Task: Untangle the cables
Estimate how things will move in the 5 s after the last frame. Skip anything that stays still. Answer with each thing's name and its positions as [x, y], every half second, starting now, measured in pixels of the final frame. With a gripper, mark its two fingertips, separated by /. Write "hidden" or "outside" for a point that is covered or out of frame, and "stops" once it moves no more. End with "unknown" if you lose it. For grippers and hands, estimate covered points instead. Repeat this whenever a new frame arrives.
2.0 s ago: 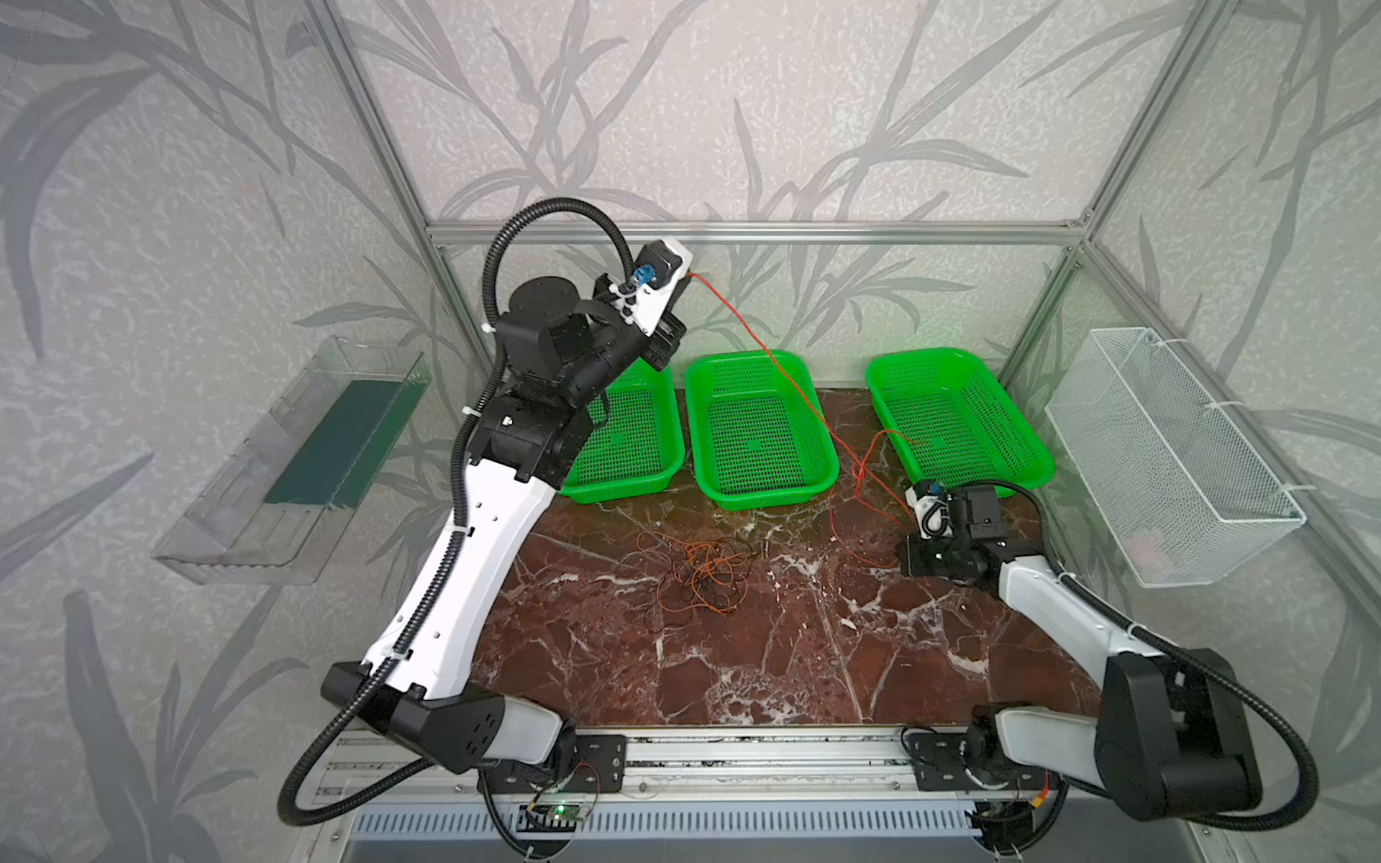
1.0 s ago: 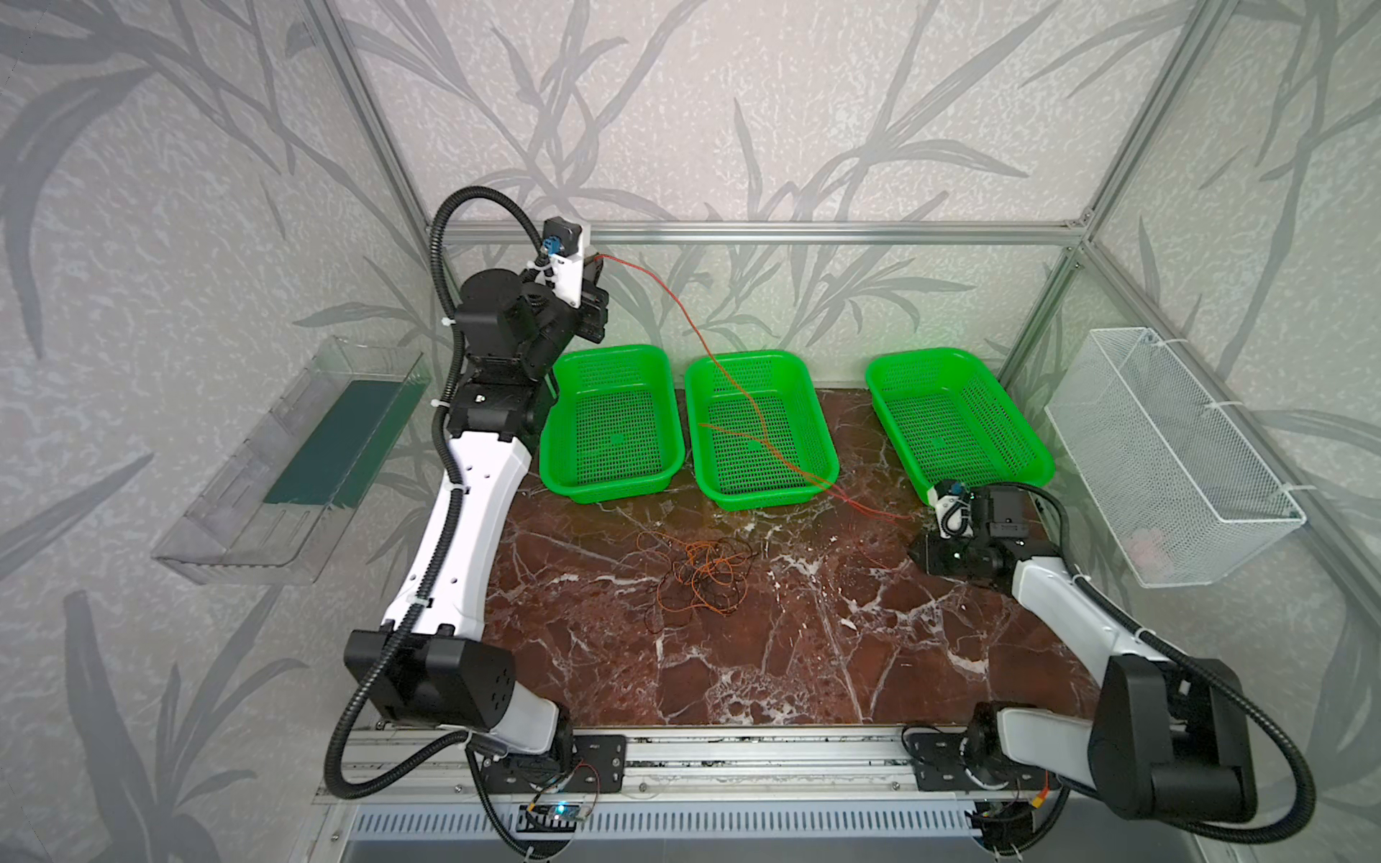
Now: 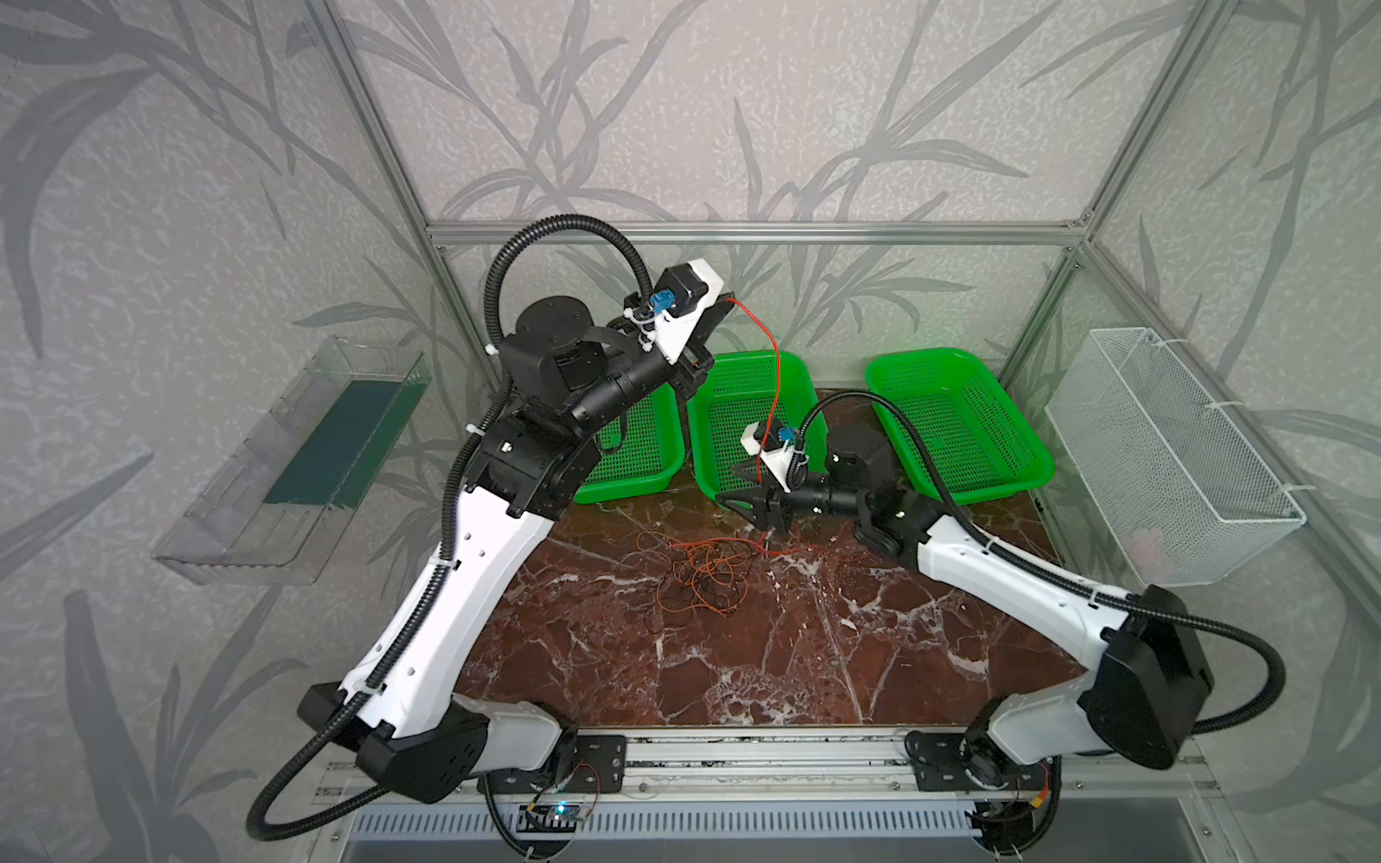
red cable: [770, 442] [811, 442] [822, 446] [837, 440] [874, 307] [845, 299] [775, 415] [768, 450] [762, 457] [752, 425] [749, 403]
left gripper: [732, 296]/[736, 300] [719, 427]/[701, 462] [751, 487]/[736, 512] [777, 535]/[764, 552] [734, 559]/[718, 579] [709, 570]/[692, 591] [710, 560]/[693, 581] [715, 541]/[701, 558] [737, 455]/[736, 463] [732, 374]/[735, 381] [728, 340]/[729, 350]
right gripper: [719, 498]/[734, 516] [753, 462]/[755, 466] [760, 457]/[762, 461] [764, 442]/[766, 447] [792, 286]/[794, 290] [772, 262]/[776, 266] [736, 375]/[740, 379] [751, 423]/[760, 430] [764, 446]/[780, 460] [783, 446]/[799, 461] [804, 444]/[819, 460]

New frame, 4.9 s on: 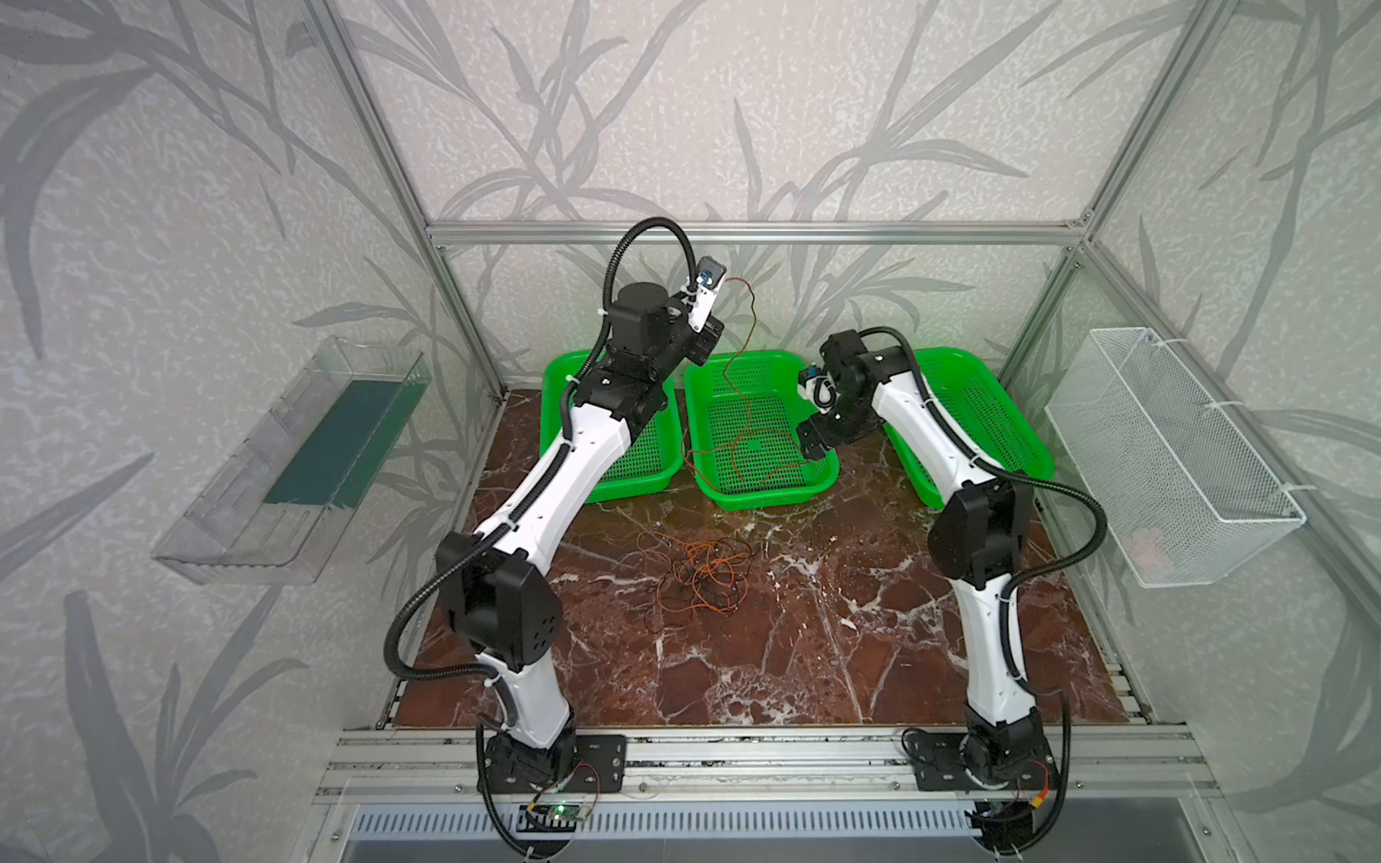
red cable: [744, 393] [766, 444] stops
black cable: [712, 570] [712, 570] [712, 570] [712, 570] [712, 570] [721, 557] [733, 540] [762, 488] [791, 426] [797, 387] [857, 377]
left gripper: [719, 321]/[723, 328] [766, 412]/[753, 436] [753, 429]/[734, 457] [710, 483]/[688, 511] [669, 520]/[647, 548] [698, 541]/[676, 567] [737, 562]/[714, 586] [767, 508]/[755, 524] [794, 426]/[796, 431] [836, 379]/[838, 383] [890, 368]/[892, 373]
right gripper: [801, 442]/[816, 457] [820, 453]/[833, 472] [801, 529]/[822, 546] [749, 576]/[770, 593] [727, 585]/[747, 598] [738, 542]/[746, 550] [748, 491]/[751, 496] [771, 434]/[773, 438] [816, 419]/[822, 427] [792, 504]/[814, 530] [841, 541]/[864, 578]

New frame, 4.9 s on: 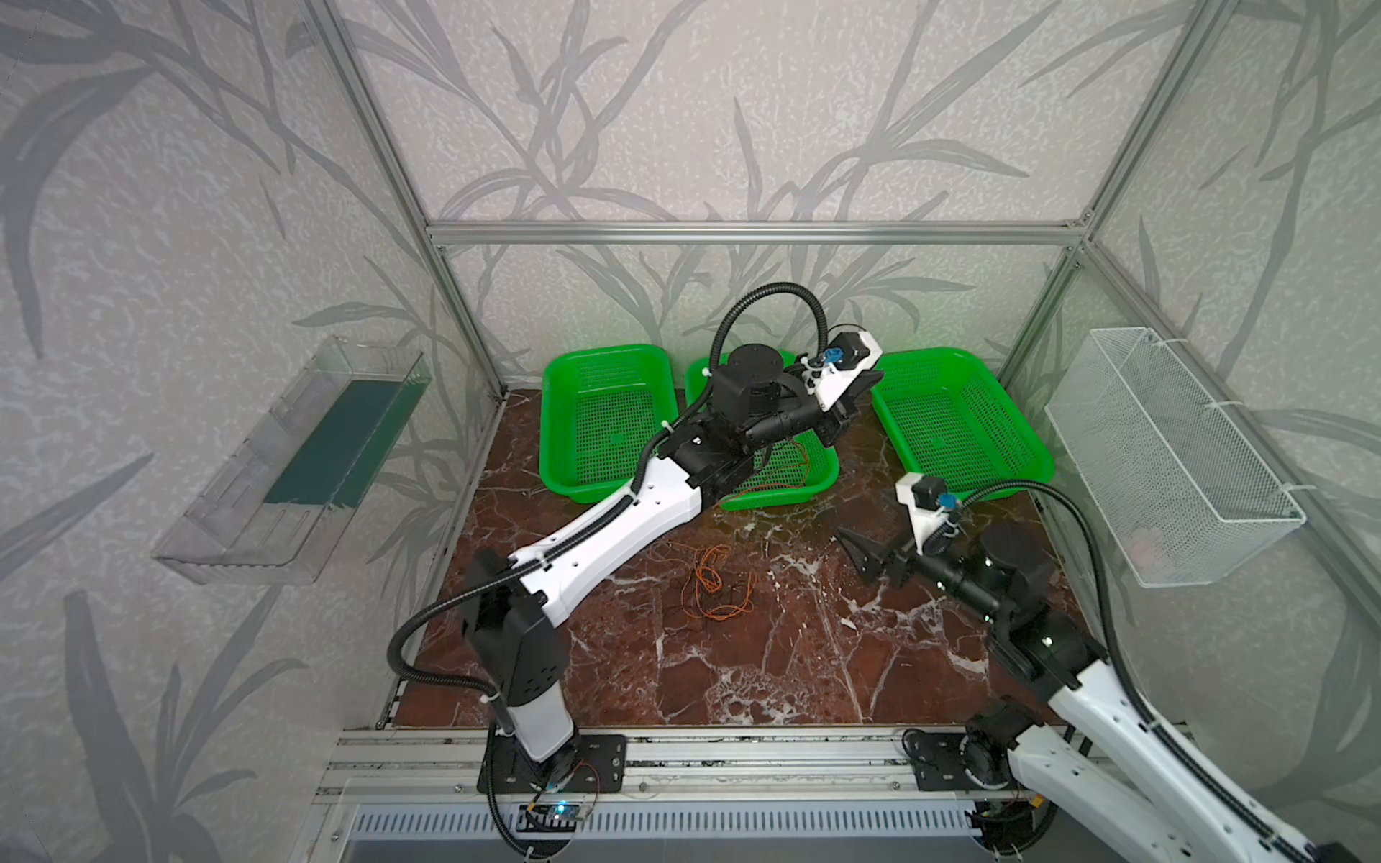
black cable: [846, 380] [922, 366] [937, 437] [941, 393] [938, 398] [931, 400] [923, 405] [923, 424] [921, 438] stops
orange cable: [712, 572] [712, 572] [712, 572] [712, 572] [712, 572] [712, 572] [712, 572] [712, 572] [712, 572] [722, 564] [749, 534]
orange cable: [721, 591] [721, 591] [721, 591] [721, 591] [721, 591] [721, 591] [721, 591] [721, 591] [721, 591] [728, 586] [746, 571]
left gripper: [878, 373]/[880, 378] [959, 345]/[961, 350] [976, 434]/[978, 438] [982, 381]/[983, 386] [979, 394]/[973, 412] [953, 412]/[941, 436] [873, 452]/[854, 476] [782, 514]/[759, 541] [739, 554]/[720, 577] [737, 547]/[726, 561] [759, 502]/[756, 508]
right gripper: [837, 535]/[861, 572] [863, 574]/[884, 617] [895, 568]/[905, 615] [921, 510]/[920, 546] [923, 456]/[927, 481] [930, 399]/[938, 412] [936, 375]/[941, 379] [920, 400]/[924, 412] [908, 419]/[912, 446] [865, 475]/[877, 503] [797, 536]/[818, 559]

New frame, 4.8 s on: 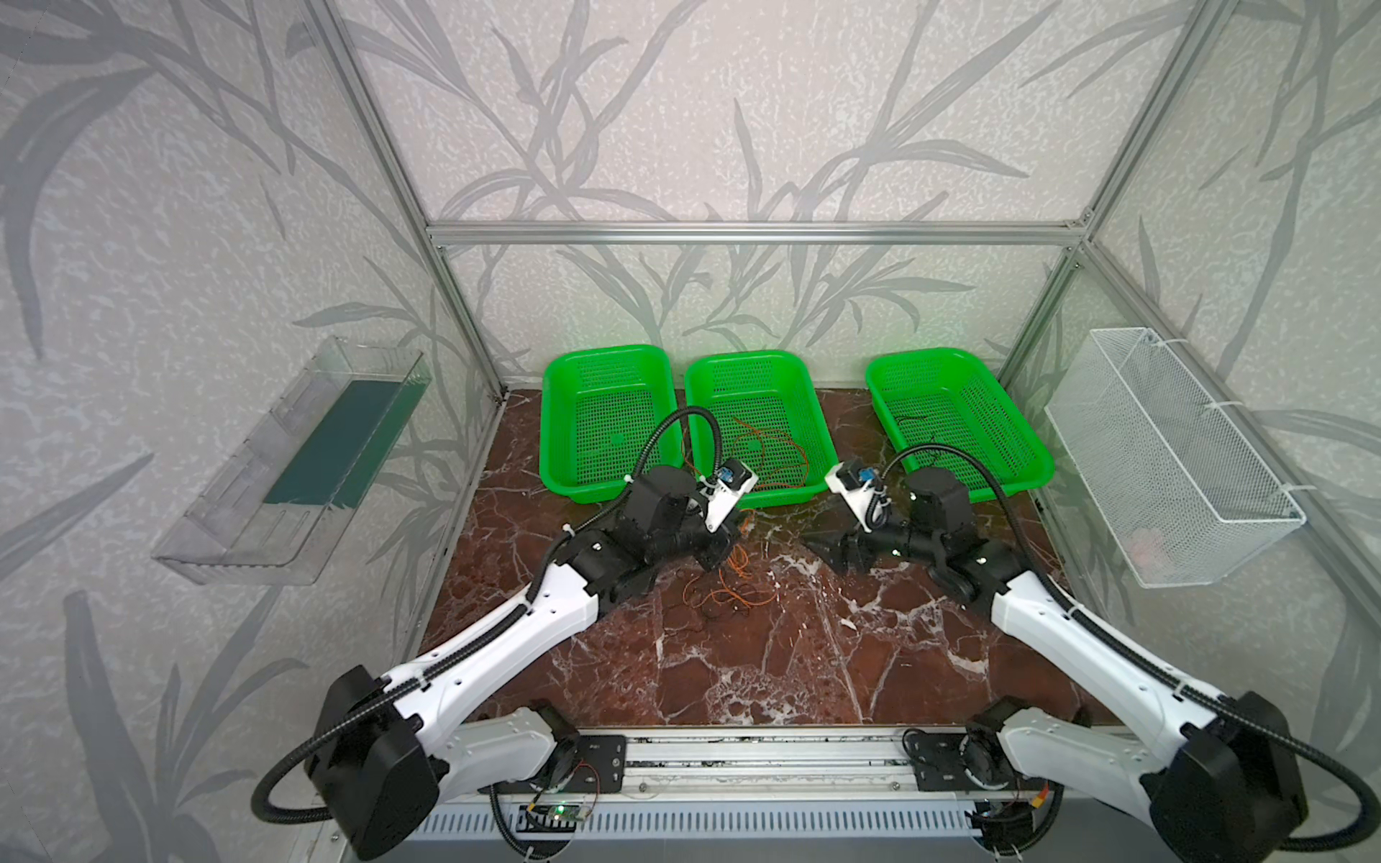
orange cable: [738, 552] [766, 506] [784, 450] [766, 394] [773, 396] [785, 380] [752, 296] [658, 313] [609, 396] [611, 427] [613, 440]
orange cable: [738, 578] [757, 561] [773, 550] [751, 572] [737, 576] [742, 572] [749, 581] [751, 590] [751, 599] [751, 607] [750, 615]
left gripper: [744, 529]/[740, 535] [780, 463]/[780, 468] [805, 385]/[807, 389] [789, 293]/[792, 297] [786, 290]/[788, 295] [798, 278]/[801, 282] [736, 159]/[739, 163] [649, 219]/[653, 223] [601, 338]/[605, 342] [615, 380]/[615, 406] [645, 437]/[635, 471]
right gripper: [803, 537]/[826, 561] [790, 535]/[806, 555] [772, 539]/[784, 557] [776, 570]/[791, 587] [765, 560]/[785, 579] [735, 539]/[749, 554] [726, 541]/[734, 549] [733, 548]/[739, 554] [742, 548]/[752, 558] [745, 538]/[762, 554] [763, 582]/[782, 595]

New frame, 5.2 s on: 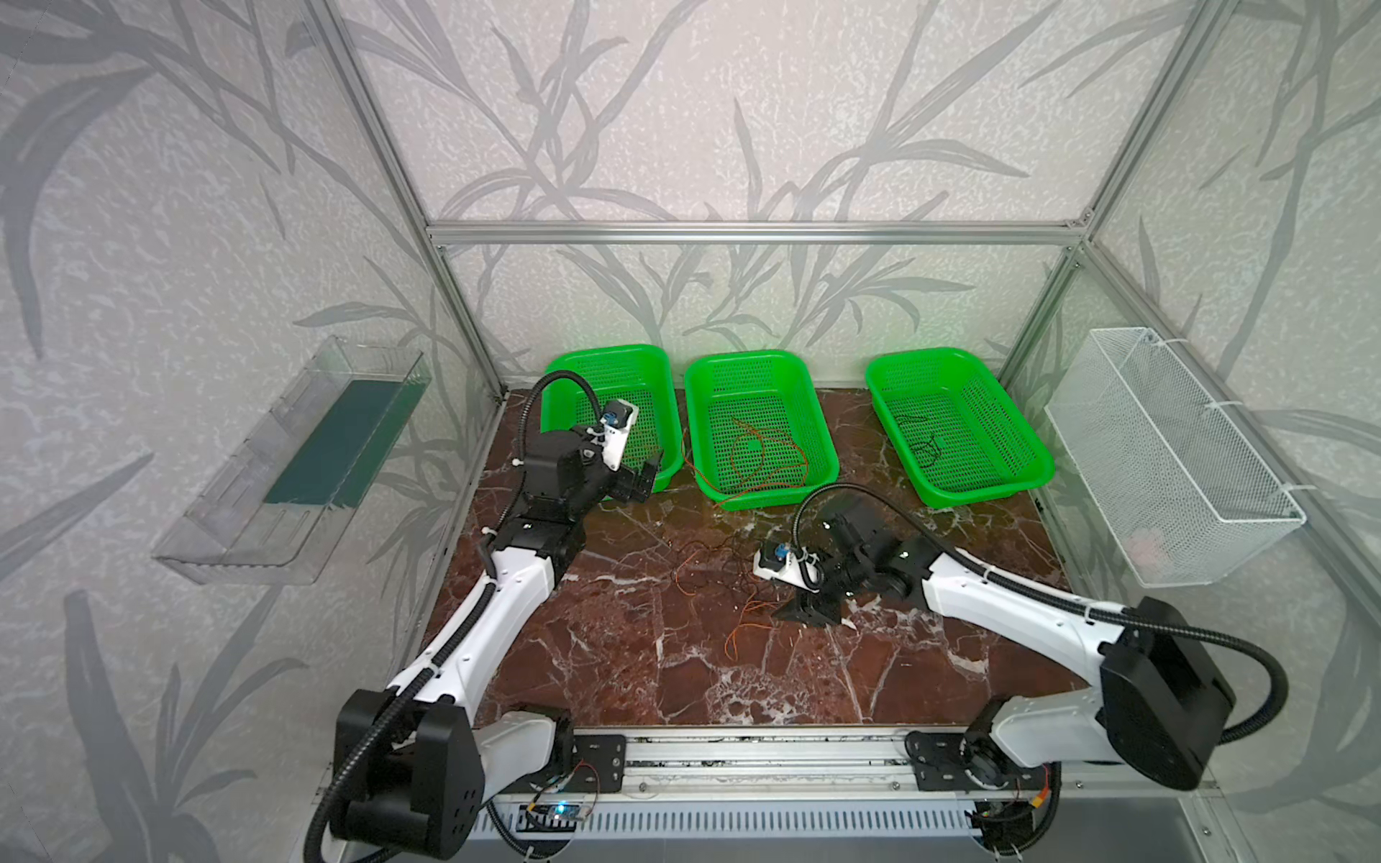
orange cable: [749, 617] [749, 617] [748, 611] [748, 579] [758, 528] [775, 503] [785, 488] [807, 462] [792, 410] [735, 373] [661, 366]
left gripper: [658, 462]/[643, 494] [675, 462]/[656, 498] [677, 463]/[658, 499] [697, 478]/[676, 509] [760, 527]/[733, 554] [787, 505]/[769, 522] [792, 457]/[792, 464] [822, 436]/[824, 442] [815, 347]/[817, 352] [761, 272]/[763, 276] [676, 267]/[681, 271]
right gripper: [773, 613]/[792, 621] [769, 633]/[783, 639] [766, 617]/[773, 622] [766, 563]/[773, 567] [768, 498]/[773, 503] [775, 484]/[784, 493] [792, 492]/[811, 511] [762, 505]/[779, 524] [758, 525]/[775, 544] [770, 554]/[785, 574] [778, 564]/[796, 583]

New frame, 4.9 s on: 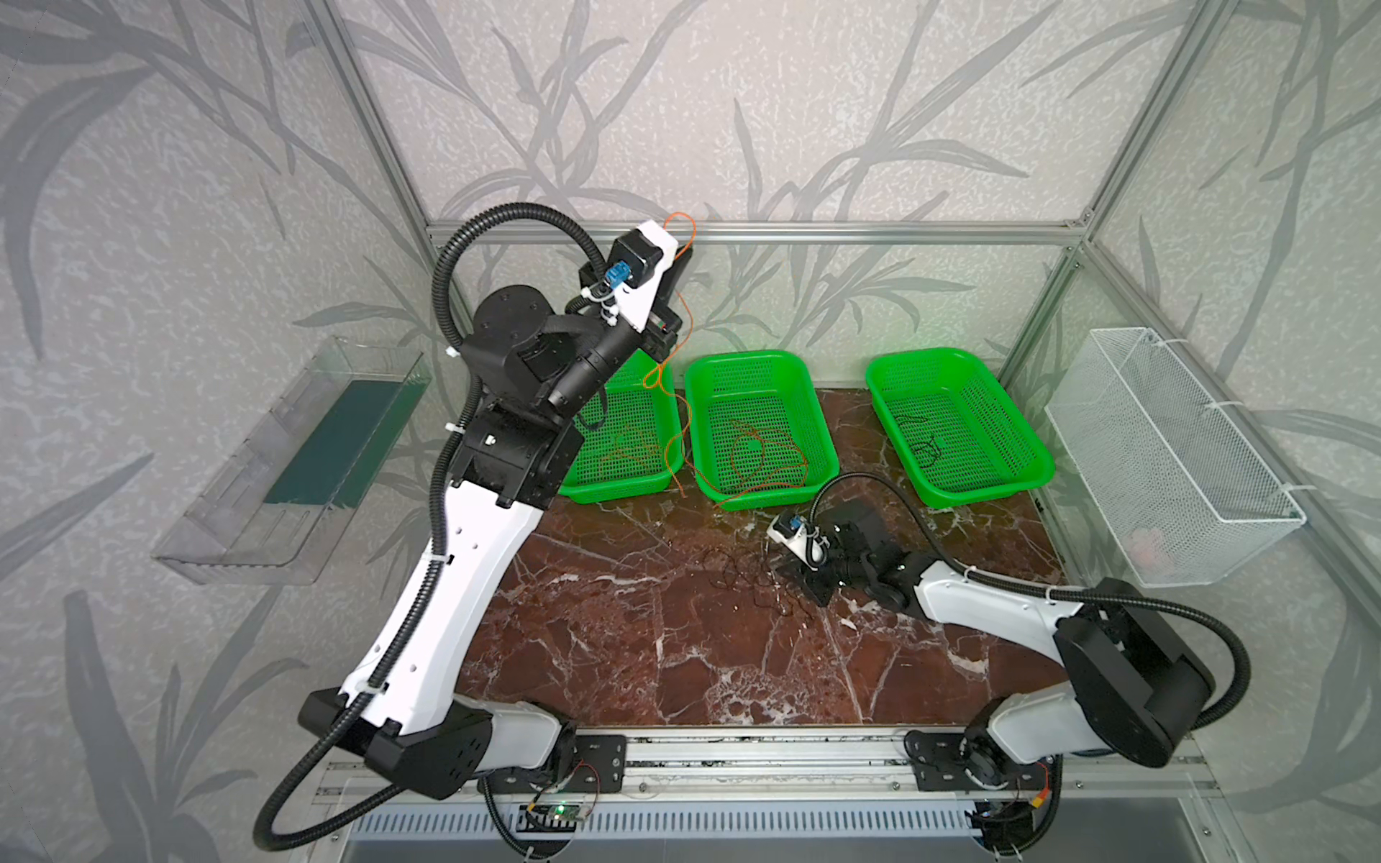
orange cable: [671, 356] [619, 405] [626, 453] [626, 457] [626, 457] [626, 457] [626, 457] [626, 457] hidden hidden hidden
black cable: [757, 565] [757, 565] [757, 565] [757, 565] [765, 564] [773, 561] [777, 560] [780, 552] [785, 531] [790, 509] [812, 475]
left gripper: [688, 246]/[693, 250] [629, 350]/[633, 355] [643, 386]/[637, 423] [648, 415]/[638, 455] [683, 484]/[663, 516] [732, 546]/[703, 571] [770, 562]/[743, 580] [778, 540]/[767, 552] [787, 486]/[781, 495] [795, 433]/[795, 439] [822, 394]/[824, 398]
right gripper: [777, 563]/[794, 583] [782, 569]/[801, 586] [773, 561]/[792, 578] [773, 554]/[786, 566] [781, 549]/[790, 557] [790, 542]/[795, 547] [792, 536]/[797, 541] [795, 534]/[800, 540] [797, 540]/[807, 551] [800, 546]/[815, 563] [813, 533]/[830, 554]

